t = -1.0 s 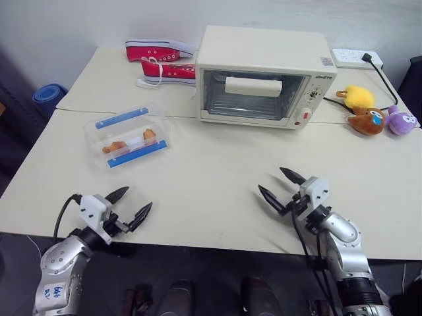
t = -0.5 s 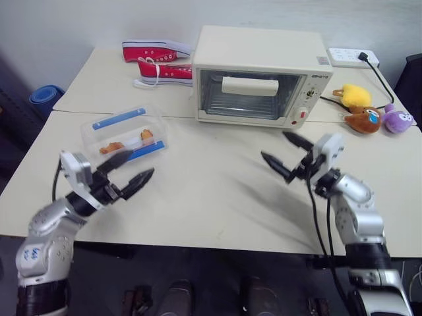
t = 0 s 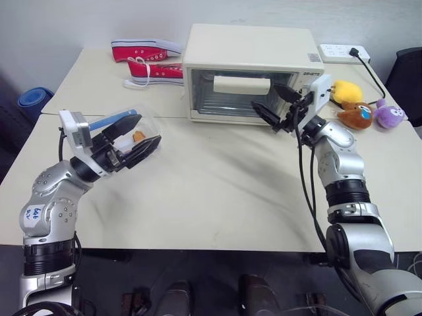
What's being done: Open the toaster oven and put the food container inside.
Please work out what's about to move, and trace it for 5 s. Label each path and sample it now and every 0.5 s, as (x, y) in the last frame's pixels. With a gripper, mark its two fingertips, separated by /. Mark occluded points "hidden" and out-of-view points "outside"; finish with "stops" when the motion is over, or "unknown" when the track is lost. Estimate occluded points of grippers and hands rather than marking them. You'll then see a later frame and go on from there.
toaster oven glass door: (240, 95) (238, 101) (240, 117) (240, 122) (240, 136) (238, 144) (243, 144) (231, 143) (232, 143) (235, 144) (238, 144)
clear food container with blue clips: (118, 138) (116, 140) (118, 138) (119, 138) (122, 138) (121, 139) (128, 136) (114, 140) (111, 136) (147, 127) (218, 124)
left gripper: (141, 115)/(161, 136) (144, 117)/(163, 136) (165, 92)/(170, 97) (194, 102)/(196, 105) (205, 127)/(209, 133) (180, 140)/(187, 151) (79, 147)/(81, 153) (82, 147)/(83, 151) (85, 146)/(86, 149) (114, 133)/(114, 137) (183, 124)/(183, 127)
right gripper: (272, 84)/(251, 101) (262, 102)/(243, 123) (259, 129)/(242, 153) (269, 132)/(250, 156) (291, 144)/(270, 168) (295, 144)/(274, 170) (261, 148)/(247, 182) (251, 150)/(240, 186) (256, 152)/(243, 185) (275, 155)/(258, 184) (294, 160)/(273, 187)

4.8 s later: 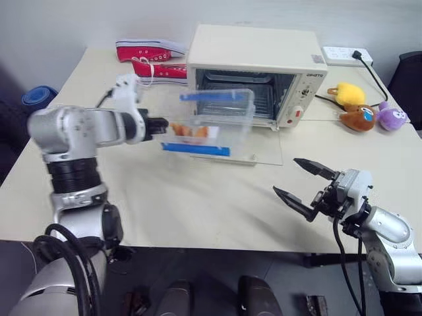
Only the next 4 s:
toaster oven glass door: (237, 144) (239, 144) (235, 144) (238, 144) (236, 143) (230, 142) (227, 142) (226, 142) (230, 140)
clear food container with blue clips: (205, 122) (237, 127) (231, 129) (236, 130) (235, 119) (230, 101) (227, 92) (229, 93) (232, 93)
left gripper: (168, 122)/(168, 125) (205, 127)/(205, 130) (176, 118)/(189, 123) (186, 141)/(194, 145) (202, 144)/(204, 146) (203, 119)/(205, 122) (191, 117)/(195, 122) (152, 155)/(160, 174) (173, 159)/(175, 194)
right gripper: (293, 159)/(273, 186) (296, 160)/(273, 187) (290, 168)/(272, 193) (257, 170)/(250, 181) (240, 150)/(239, 152) (246, 122)/(245, 124) (257, 118)/(256, 121) (284, 150)/(283, 152) (266, 159)/(266, 162)

